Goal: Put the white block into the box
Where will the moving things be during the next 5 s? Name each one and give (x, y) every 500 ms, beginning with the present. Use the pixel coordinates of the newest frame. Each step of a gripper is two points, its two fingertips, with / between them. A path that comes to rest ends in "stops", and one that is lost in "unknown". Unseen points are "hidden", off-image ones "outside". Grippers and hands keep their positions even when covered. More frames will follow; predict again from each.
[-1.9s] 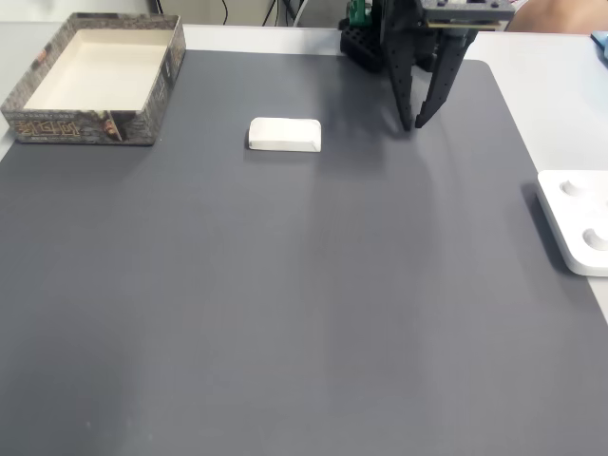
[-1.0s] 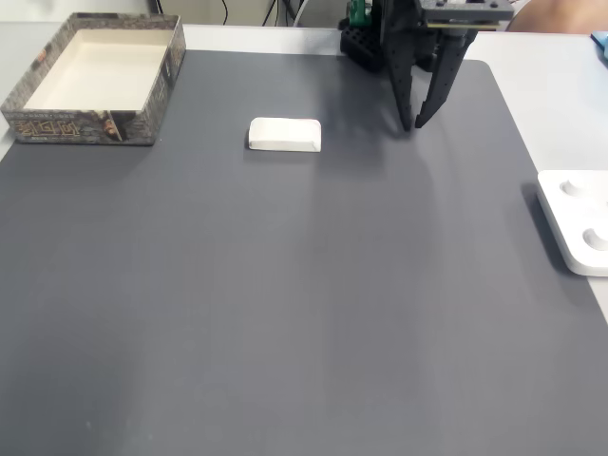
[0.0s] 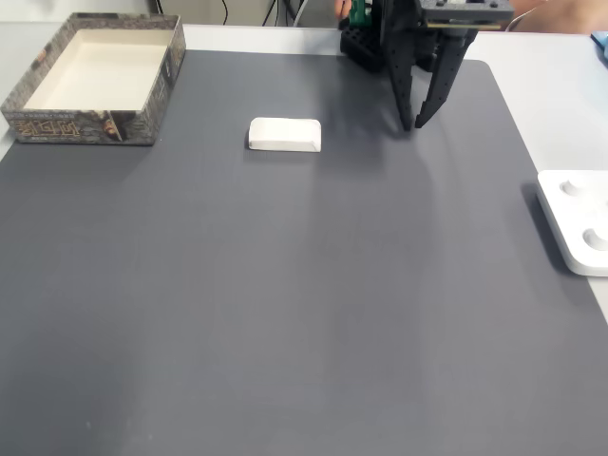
black robot gripper: (408, 129)/(418, 126) (399, 129)/(409, 126) (367, 116)/(377, 114) (335, 103)/(345, 101) (303, 89)/(313, 88) (291, 99)/(302, 97) (279, 108)/(290, 106) (279, 110)/(289, 105) (281, 113)/(287, 103) (277, 118)/(282, 104) (277, 129)/(281, 105)

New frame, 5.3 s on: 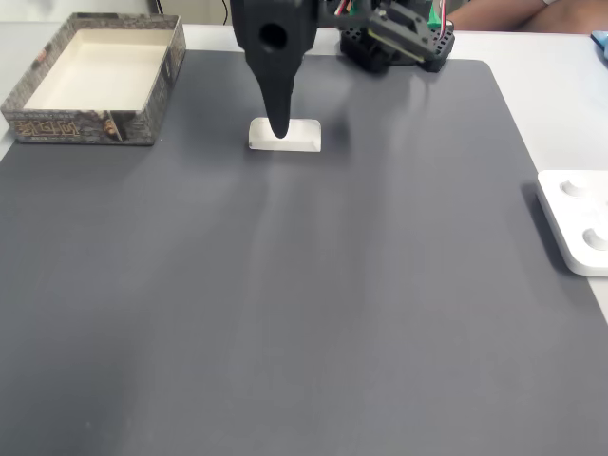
white block: (285, 135) (285, 135) (285, 135) (285, 135) (285, 135) (285, 135) (286, 132) (286, 131) (289, 128) (270, 91) (242, 43)
black robot gripper: (280, 138)/(283, 105) (277, 142)/(282, 105) (275, 147)/(281, 106) (277, 149)/(282, 109) (278, 152)/(283, 112) (278, 156)/(284, 116) (278, 150)/(284, 117) (278, 148)/(284, 117) (281, 143)/(291, 112) (253, 102)/(275, 76) (214, 50)/(251, 29)

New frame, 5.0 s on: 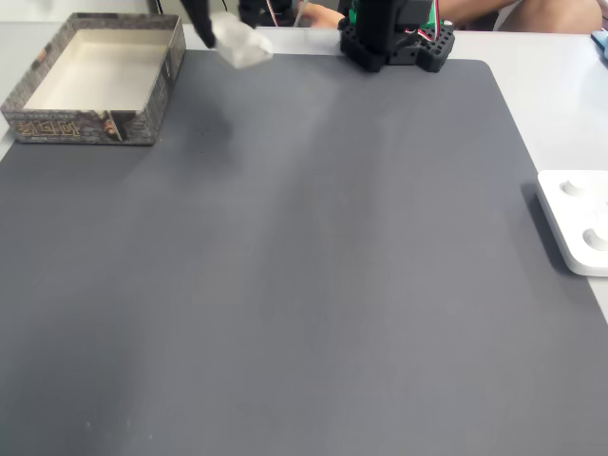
white block: (240, 40) (141, 34) (97, 44) (90, 63) (89, 76) (90, 79) (87, 82) (90, 88) (92, 92) stops
black robot gripper: (211, 47)/(249, 26) (117, 30)/(161, 31) (76, 36)/(121, 44) (70, 58)/(113, 62) (70, 71)/(112, 76) (72, 74)/(115, 81) (62, 62)/(115, 71) (50, 31)/(122, 42) (41, 7)/(128, 19) outside outside

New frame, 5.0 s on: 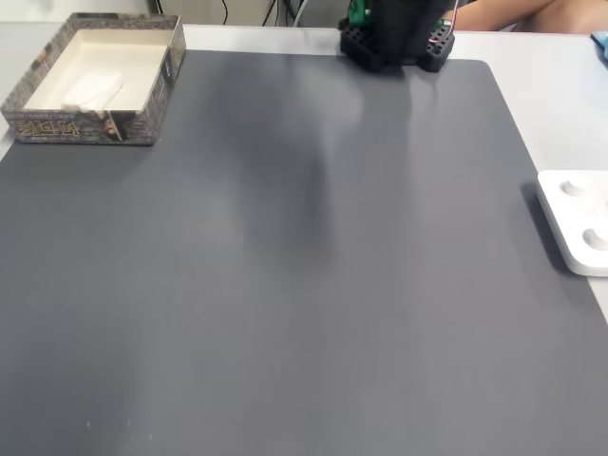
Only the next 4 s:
black robot gripper: outside (461, 62)/(473, 57) (444, 77)/(454, 72) (454, 110)/(465, 105) (441, 117)/(452, 113) (428, 124)/(438, 121) (417, 130)/(427, 127) stops

